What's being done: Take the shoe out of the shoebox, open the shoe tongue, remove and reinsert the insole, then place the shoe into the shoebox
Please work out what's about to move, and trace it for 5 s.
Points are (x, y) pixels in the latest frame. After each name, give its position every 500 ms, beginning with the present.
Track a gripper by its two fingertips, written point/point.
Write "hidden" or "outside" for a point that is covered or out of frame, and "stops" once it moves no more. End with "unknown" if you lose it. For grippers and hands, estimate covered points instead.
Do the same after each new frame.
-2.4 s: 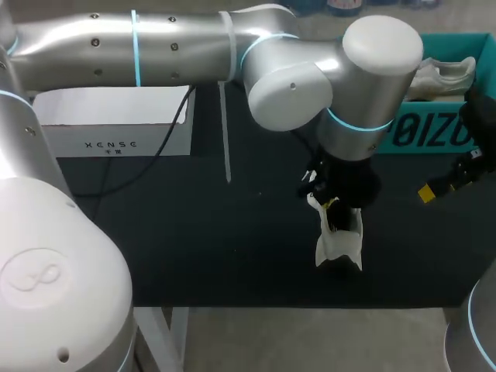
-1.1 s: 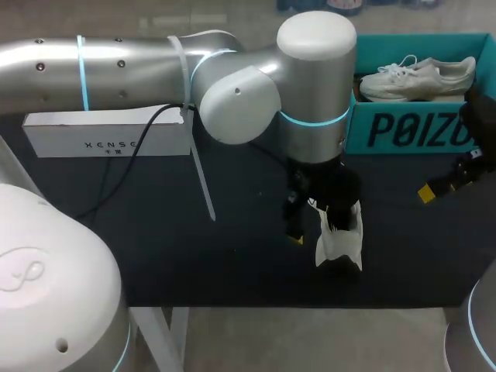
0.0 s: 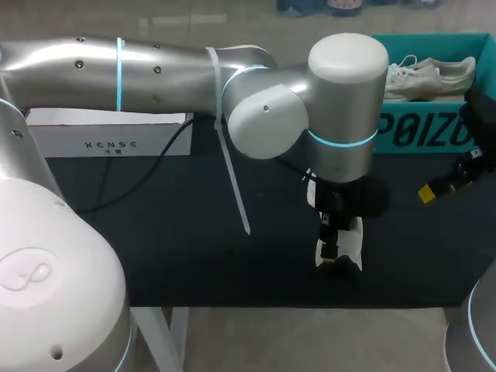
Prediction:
white sneaker with black patches: (336, 216) (336, 216) (336, 216) (336, 216) (336, 217) (336, 212) (329, 204) (316, 204) (314, 197) (311, 193) (277, 165)
robot's left gripper: (333, 225)/(329, 260) (345, 230)/(343, 263) (350, 235)/(349, 268) (347, 236)/(347, 269) (345, 246)/(345, 261) (344, 253)/(344, 256) (331, 245)/(330, 248) (295, 237)/(293, 240) (289, 230)/(287, 232) (283, 227)/(281, 229) (228, 184)/(225, 185)

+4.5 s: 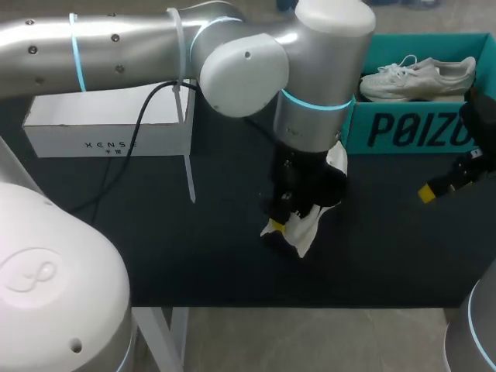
white sneaker with black patches: (311, 193) (277, 165) (215, 152) (219, 152) (214, 140) (178, 105) (112, 84) (95, 77) (104, 90) (113, 105) (113, 111)
robot's left gripper: (283, 227)/(281, 229) (228, 184)/(225, 185) (166, 169)/(163, 170) (164, 169)/(161, 170) (162, 163)/(158, 164) (113, 103)/(109, 104) (42, 73)/(38, 73) (28, 68)/(25, 68) (40, 76)/(36, 76) (54, 96)/(51, 95) (55, 108)/(52, 107)

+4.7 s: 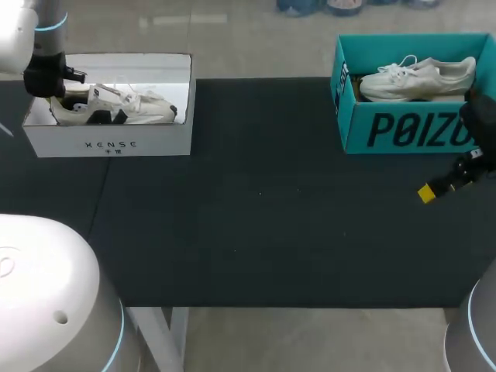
robot's left gripper: (55, 102)/(52, 101) (60, 109)/(49, 107) (72, 96)/(36, 94) stops

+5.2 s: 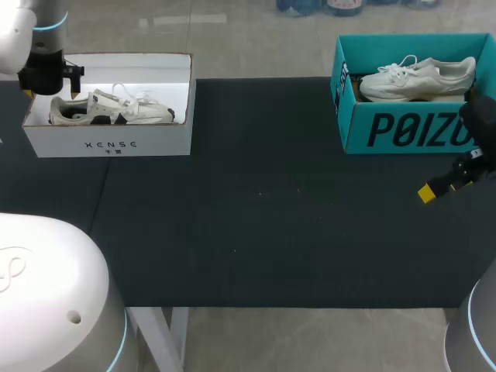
robot's right gripper: (423, 198)/(450, 187) (423, 198)/(450, 187) (423, 198)/(450, 187) (423, 198)/(450, 187) (423, 198)/(450, 187) (423, 198)/(450, 187) (423, 198)/(450, 187) (423, 198)/(450, 187) (427, 165)/(464, 152) (440, 127)/(476, 115) (426, 112)/(461, 100)

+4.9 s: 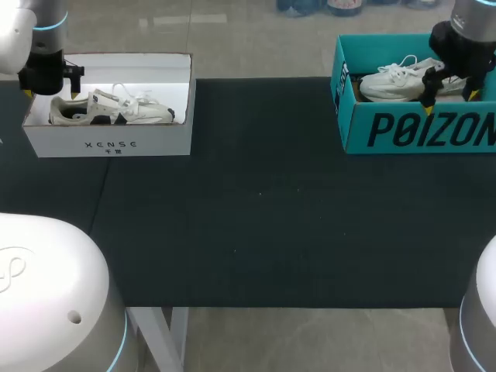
robot's right gripper: (427, 112)/(462, 100) (433, 95)/(469, 87) (442, 80)/(476, 75) (451, 68)/(484, 64) (452, 73)/(484, 69) (449, 68)/(481, 65) (450, 66)/(482, 62) (452, 70)/(484, 67) (462, 72)/(475, 71) (467, 72)/(472, 71) (470, 69)/(473, 69)

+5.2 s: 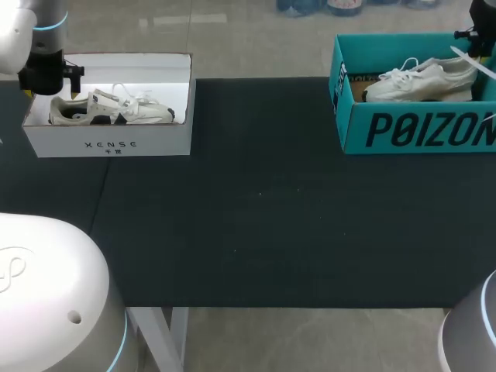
plain white sneaker: (422, 84) (426, 74) (430, 57) (430, 52) (419, 73) (398, 117) (377, 147) (364, 161) (355, 166) (343, 175) (327, 192)
robot's right gripper: (473, 64)/(476, 64) (480, 52)/(483, 52) (489, 35)/(492, 35) outside (488, 51)/(492, 51) (470, 98)/(474, 98) (448, 129)/(452, 129) (437, 139)/(441, 139) (429, 143)/(433, 144) (414, 154)/(418, 155) (396, 176)/(399, 177)

